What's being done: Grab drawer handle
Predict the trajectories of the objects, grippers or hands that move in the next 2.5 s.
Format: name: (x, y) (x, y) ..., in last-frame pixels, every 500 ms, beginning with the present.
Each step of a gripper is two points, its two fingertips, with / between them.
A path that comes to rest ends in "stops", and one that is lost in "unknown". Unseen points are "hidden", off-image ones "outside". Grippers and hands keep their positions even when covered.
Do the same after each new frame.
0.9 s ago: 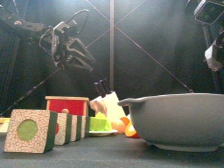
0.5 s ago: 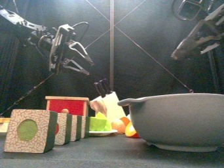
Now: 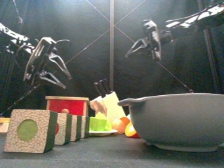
left gripper: (71, 78)/(65, 88) (63, 90)/(57, 98) (63, 95)/(56, 103) (63, 99)/(56, 106) (63, 100)/(56, 107) (63, 101)/(55, 109)
right gripper: (126, 56)/(127, 58) (85, 78)/(87, 79) (87, 90)/(89, 91) (87, 98)/(90, 99) (83, 93)/(85, 94) (83, 99)/(86, 100)

